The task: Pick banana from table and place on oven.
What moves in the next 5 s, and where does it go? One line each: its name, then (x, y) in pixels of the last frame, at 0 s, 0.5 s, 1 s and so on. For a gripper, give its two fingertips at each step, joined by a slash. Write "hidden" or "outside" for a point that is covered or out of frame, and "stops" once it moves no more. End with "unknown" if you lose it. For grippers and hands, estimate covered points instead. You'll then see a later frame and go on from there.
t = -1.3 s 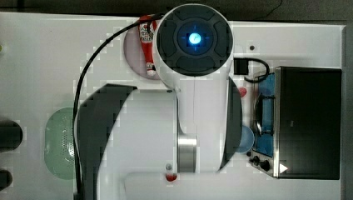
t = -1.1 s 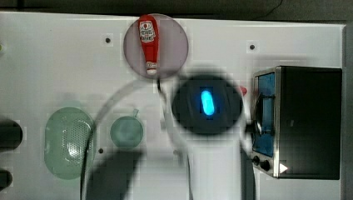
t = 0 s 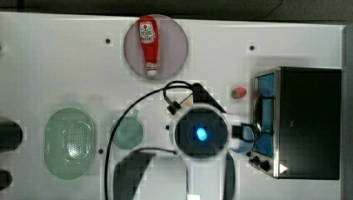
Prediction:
peeled yellow toy banana: (184, 109) hidden hidden hidden hidden hidden (225, 107) (276, 113) hidden hidden (310, 107)
gripper: (201, 138)/(180, 114) (193, 132)/(177, 114) (193, 123)/(178, 106) (190, 130)/(180, 117) (190, 118)/(184, 111) (194, 118)/(187, 110) (220, 121)/(210, 107) (270, 131)/(264, 120) (314, 139)/(304, 128) (316, 124)/(306, 114) (324, 126)/(301, 107)

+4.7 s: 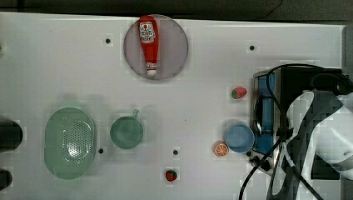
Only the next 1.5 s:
gripper: (317, 124)/(302, 111) (326, 131)/(302, 112) (335, 145)/(305, 121) (250, 140)/(214, 110)

